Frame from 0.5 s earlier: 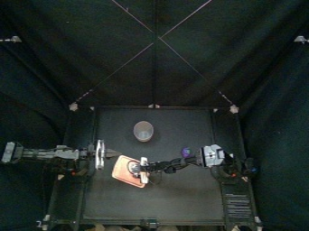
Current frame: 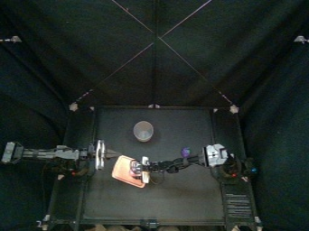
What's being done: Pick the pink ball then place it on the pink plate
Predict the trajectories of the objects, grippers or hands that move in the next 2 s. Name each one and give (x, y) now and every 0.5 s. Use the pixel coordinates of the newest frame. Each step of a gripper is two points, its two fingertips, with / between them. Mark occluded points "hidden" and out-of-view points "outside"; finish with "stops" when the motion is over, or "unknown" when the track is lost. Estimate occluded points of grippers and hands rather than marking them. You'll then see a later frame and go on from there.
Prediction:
right gripper: (132, 164)/(132, 175) (151, 159)/(150, 170) (168, 155)/(167, 166) (177, 152)/(176, 164) (186, 150)/(186, 162)

